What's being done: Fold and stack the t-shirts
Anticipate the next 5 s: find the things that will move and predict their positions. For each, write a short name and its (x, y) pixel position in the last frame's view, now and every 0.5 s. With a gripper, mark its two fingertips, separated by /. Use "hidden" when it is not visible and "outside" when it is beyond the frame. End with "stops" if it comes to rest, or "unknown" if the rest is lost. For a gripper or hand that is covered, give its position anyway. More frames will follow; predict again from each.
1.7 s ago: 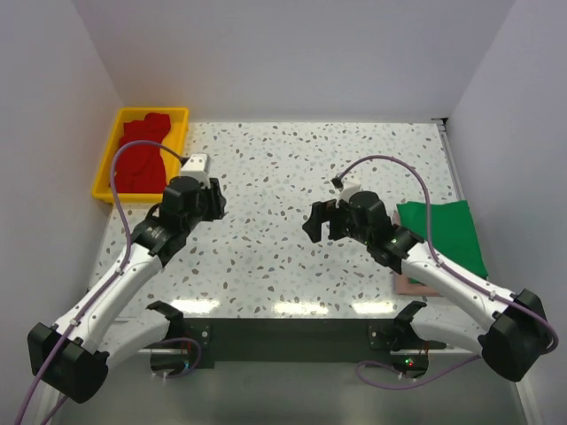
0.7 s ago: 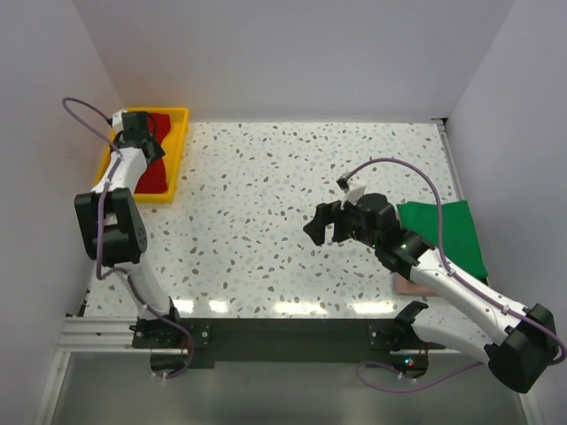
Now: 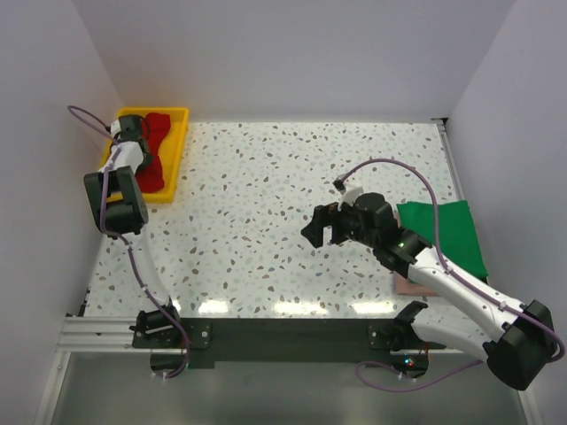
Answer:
red t-shirt: (142, 155) (159, 135) (176, 115) (219, 143) (268, 193) (270, 195) (270, 195) (270, 195) (282, 197) (295, 200) (294, 205)
robot's left gripper: (141, 168)/(141, 168) (128, 117)/(128, 117) (158, 59)/(159, 59) (259, 123)/(259, 123) (287, 174)/(298, 174) (236, 190)/(245, 187) (246, 205)/(254, 203) (249, 207)/(252, 205) (246, 200)/(246, 200) (234, 197)/(245, 193) (235, 179)/(245, 176)
robot's right gripper: (302, 231)/(326, 221) (301, 233)/(325, 223) (301, 233)/(324, 223) (302, 231)/(326, 221) (306, 227)/(332, 219) (308, 216)/(334, 214) (304, 226)/(326, 224) (310, 229)/(322, 227) (349, 196)/(350, 196) (376, 181)/(377, 181) (366, 220)/(367, 220)

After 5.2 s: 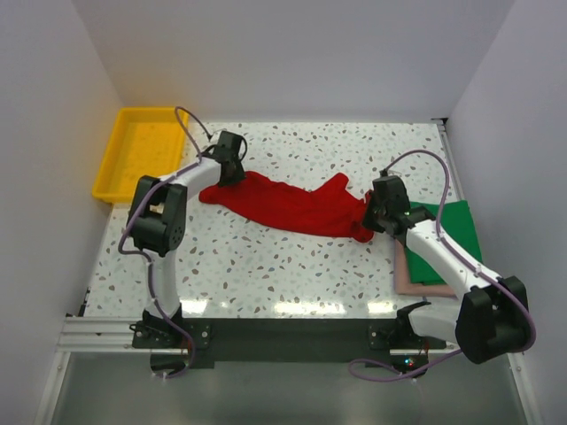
red t-shirt: (292, 205) (292, 205) (292, 205) (291, 191) (269, 140) (270, 151) (281, 191) (275, 207) stops
robot's left gripper: (227, 182)/(238, 178) (203, 178)/(212, 174) (210, 177)/(211, 177) (202, 166)/(202, 166) (161, 81)/(161, 81) (146, 103)/(146, 103) (121, 85)/(121, 85) (171, 110)/(177, 105) (173, 159)/(184, 150) (187, 255)/(194, 247) (187, 267)/(195, 257)
robot's right gripper: (364, 221)/(364, 221) (360, 222)/(360, 222) (359, 222)/(359, 223) (361, 200)/(361, 200) (376, 111)/(376, 112) (380, 135)/(380, 135) (392, 155)/(392, 155) (363, 161)/(371, 171) (366, 175)/(381, 188) (367, 214)/(383, 226) (366, 216)/(383, 229)

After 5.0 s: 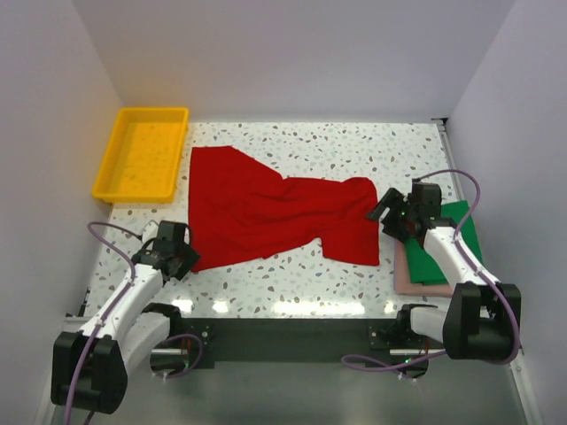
red t-shirt: (273, 211) (273, 211) (274, 208) (271, 207) (268, 205) (268, 205) (269, 200) (292, 187) (262, 183) (277, 95) (287, 147)
robot's left gripper: (188, 268)/(196, 259) (193, 263)/(194, 261) (180, 235)/(180, 235) (177, 231)/(177, 231) (179, 227)/(179, 227) (181, 225)/(181, 225) (173, 193)/(173, 193) (131, 135)/(131, 135) (158, 87)/(158, 87) (141, 39)/(141, 39) (178, 172)/(184, 165)
robot's right gripper: (366, 216)/(383, 229) (365, 218)/(382, 231) (365, 221)/(381, 233) (358, 216)/(369, 223) (365, 217)/(376, 223) (366, 216)/(368, 217) (378, 182)/(378, 182) (422, 142)/(422, 142) (388, 100)/(388, 100) (389, 35)/(389, 35) (361, 165)/(371, 175)

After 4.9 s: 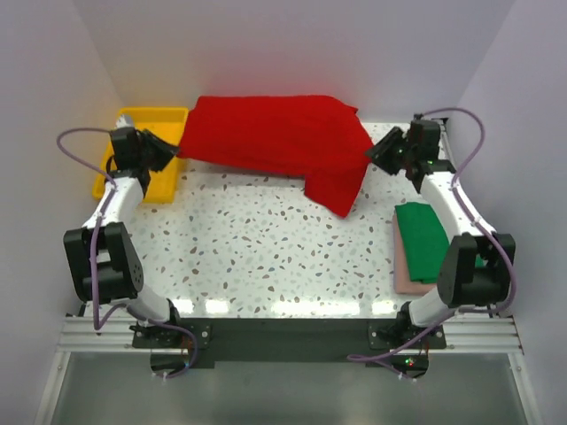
red t-shirt: (283, 142) (295, 162) (296, 165) (297, 166) (297, 166) (296, 173) (295, 187) (292, 195) (292, 186) (291, 180) (292, 178)
robot's left gripper: (174, 153)/(178, 148) (181, 196)/(187, 188) (192, 211)/(201, 203) (194, 211)/(202, 205) (199, 207)/(199, 207) (195, 207)/(195, 207) (179, 217)/(179, 217) (177, 226)/(177, 226) (186, 200)/(186, 200) (188, 181)/(188, 181) (192, 178)/(192, 178)
robot's right gripper: (365, 153)/(372, 160) (354, 201)/(372, 213) (348, 222)/(367, 232) (346, 223)/(366, 231) (343, 225)/(357, 229) (352, 233)/(352, 233) (362, 246)/(362, 246) (364, 266)/(364, 266) (359, 214)/(359, 214) (361, 193)/(361, 193) (368, 192)/(368, 192)

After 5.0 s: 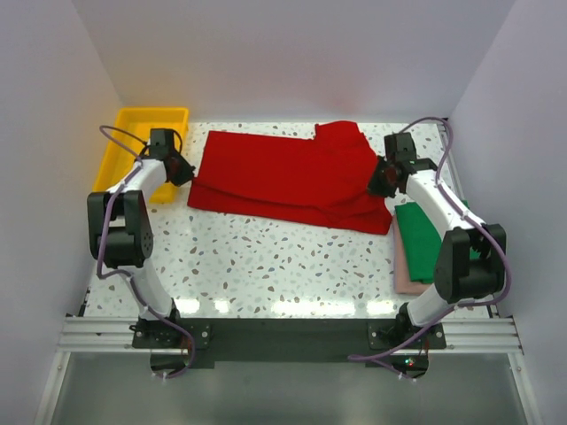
robot's left gripper: (192, 177)/(192, 177) (194, 176)/(194, 176) (195, 171)/(195, 171) (192, 172)/(202, 164) (199, 185)/(206, 179) (204, 189)/(211, 184) stops
robot's right gripper: (369, 192)/(369, 192) (368, 193)/(368, 193) (368, 192)/(368, 192) (360, 178)/(373, 185) (359, 197)/(372, 204) (357, 206)/(368, 212) (363, 196)/(363, 196) (362, 202)/(369, 205) (362, 202)/(370, 206) (364, 204)/(366, 205) (360, 176)/(360, 176)

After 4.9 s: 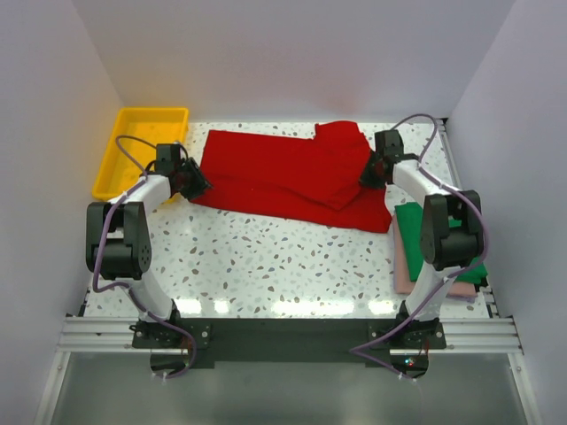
red t-shirt: (292, 177) (292, 177) (292, 176) (292, 176) (292, 176) (292, 176) (292, 176) (292, 176) (292, 176) (291, 175) (286, 193)
robot's left gripper: (205, 192)/(212, 187) (205, 192)/(212, 187) (202, 193)/(208, 189) (195, 205)/(198, 204) (193, 207)/(195, 206) (193, 207)/(195, 205) (185, 200)/(194, 192) (185, 209)/(195, 199) (188, 207)/(195, 199) (190, 202)/(190, 202) (176, 219)/(176, 219)
robot's right gripper: (362, 184)/(362, 184) (355, 170)/(355, 170) (351, 170)/(358, 173) (339, 194)/(350, 198) (333, 199)/(339, 201) (325, 169)/(327, 169) (328, 173)/(348, 180) (355, 220)/(374, 230) (366, 220)/(380, 229) (375, 211)/(375, 212) (382, 227)/(382, 227)

